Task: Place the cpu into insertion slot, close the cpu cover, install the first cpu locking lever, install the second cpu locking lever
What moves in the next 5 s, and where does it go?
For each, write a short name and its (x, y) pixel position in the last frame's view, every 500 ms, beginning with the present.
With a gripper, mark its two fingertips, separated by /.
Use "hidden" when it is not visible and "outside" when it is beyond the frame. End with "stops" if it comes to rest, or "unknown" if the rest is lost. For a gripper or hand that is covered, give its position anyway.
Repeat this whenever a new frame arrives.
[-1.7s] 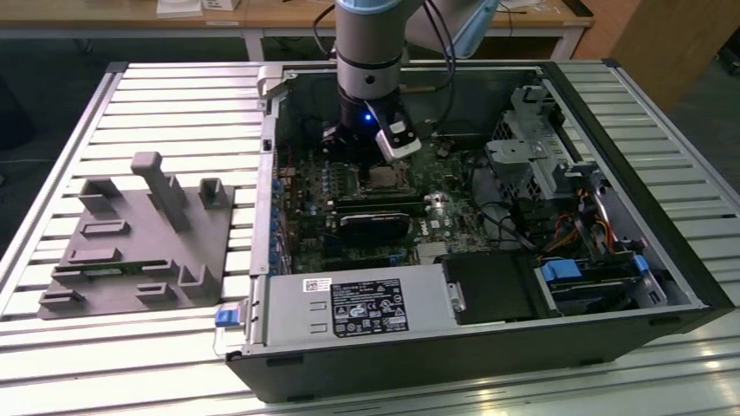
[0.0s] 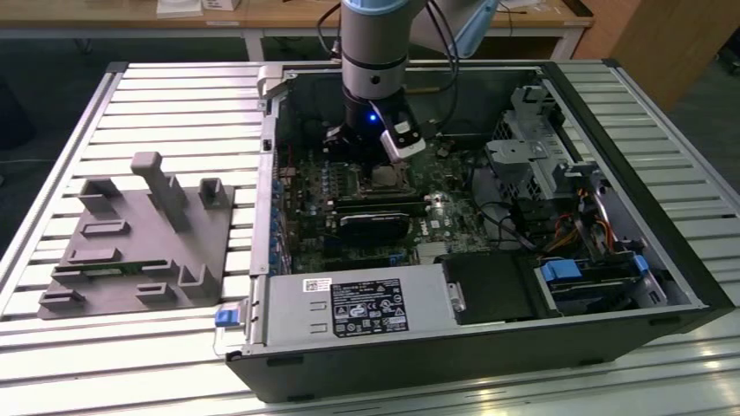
gripper: (370, 183)/(369, 183) (370, 180)/(369, 180) (371, 179)/(371, 179) (380, 178)/(379, 178) (385, 178)/(385, 178) (386, 175)/(386, 175) (386, 170)/(386, 170) stops

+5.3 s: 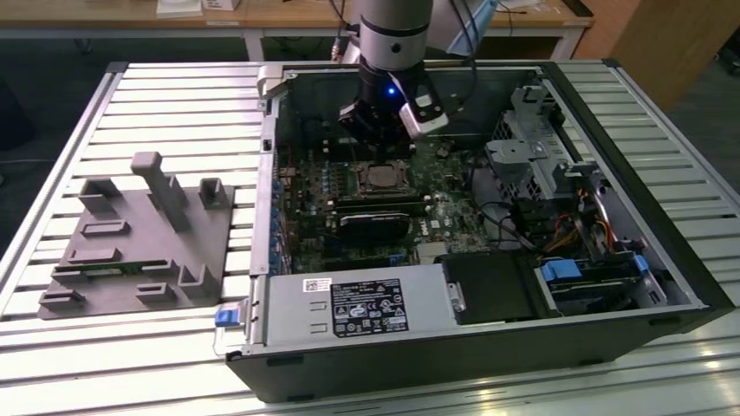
gripper: (381, 167)/(381, 167) (375, 168)/(375, 168) (370, 168)/(369, 168) (364, 168)/(364, 168) (360, 168)/(360, 168) (360, 166)/(360, 166) (360, 164)/(360, 164) (361, 161)/(360, 161) (360, 160)/(360, 160) (354, 161)/(353, 161) (348, 158)/(348, 158)

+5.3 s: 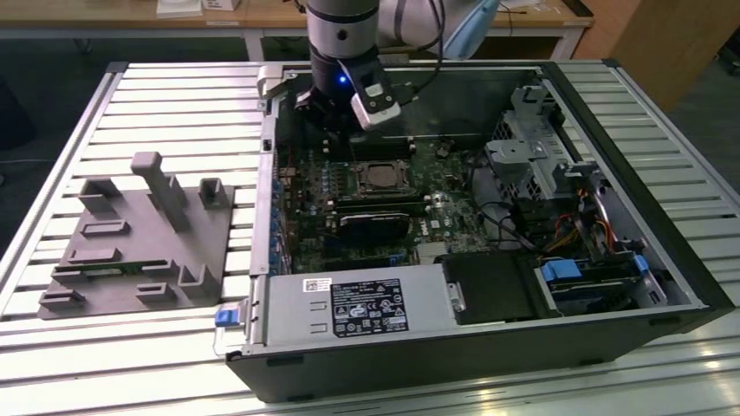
metal cpu locking lever: (350, 148) (350, 148) (351, 148) (353, 147) (354, 146) (365, 149) (376, 153) stops
gripper: (347, 154)/(346, 154) (344, 149)/(344, 149) (343, 146)/(342, 146) (345, 146)/(344, 146) (350, 146)/(349, 146) (359, 147)/(359, 147) (361, 147)/(360, 147) (361, 148)/(361, 148) (362, 151)/(362, 151) stops

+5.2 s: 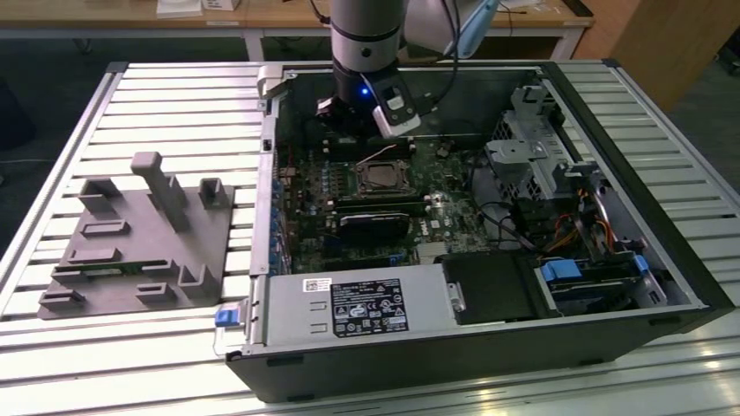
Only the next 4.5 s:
gripper: (364, 156)/(364, 156) (365, 158)/(365, 158) (369, 159)/(368, 159) (375, 159)/(374, 159) (379, 158)/(379, 158) (381, 155)/(381, 155) (382, 154)/(381, 154) (385, 155)/(385, 155) stops

